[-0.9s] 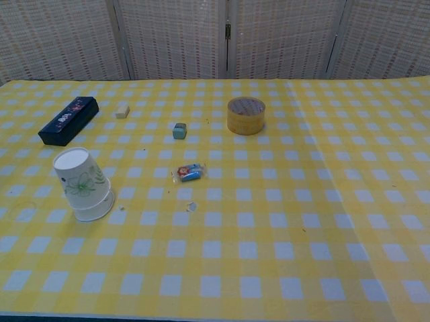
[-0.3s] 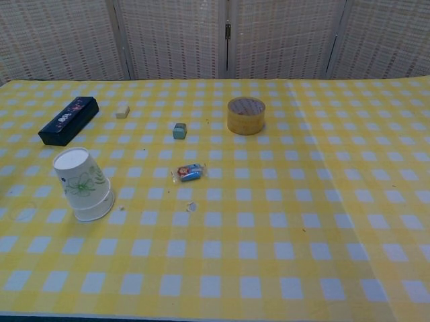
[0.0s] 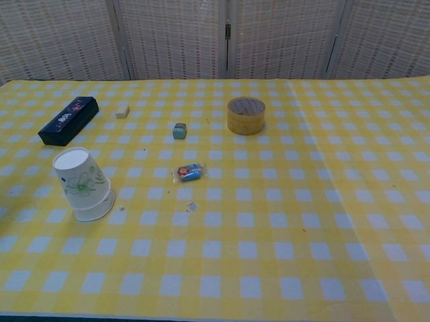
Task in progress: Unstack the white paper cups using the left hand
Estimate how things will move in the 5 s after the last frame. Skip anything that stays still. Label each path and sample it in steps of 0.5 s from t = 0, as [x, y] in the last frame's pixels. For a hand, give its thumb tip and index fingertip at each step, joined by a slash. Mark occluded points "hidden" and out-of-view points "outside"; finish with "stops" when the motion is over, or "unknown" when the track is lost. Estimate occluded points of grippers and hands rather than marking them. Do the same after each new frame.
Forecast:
white paper cup with green flowers: [81, 178] [81, 178] [81, 178] [82, 178] [83, 177] [83, 176] [73, 161] [54, 123] [51, 134] [37, 123] [24, 146]
white paper cup with green flowers: [87, 191] [87, 191] [87, 191] [87, 190] [87, 190] [87, 189] [79, 174] [63, 135] [73, 175] stops
five-fingered robot hand: outside [5, 168]/[54, 119] [46, 180]/[93, 138] [64, 178]/[103, 143] [65, 171]/[98, 147] [65, 169]/[93, 148] [52, 154]/[82, 131] [32, 117]/[59, 92] [33, 127]/[55, 104] [15, 113]/[39, 90] [4, 139]/[28, 117]

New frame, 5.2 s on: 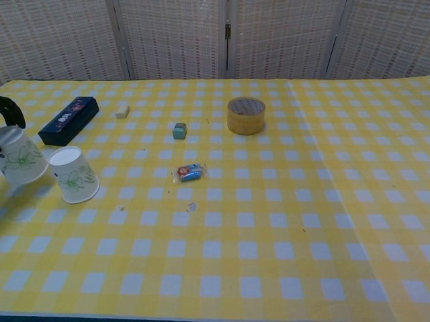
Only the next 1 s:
white paper cup with green flowers: [19, 156] [26, 170] [31, 174]
five-fingered robot hand: [0, 150]/[23, 127] [12, 165]/[32, 144] [4, 150]/[26, 117]

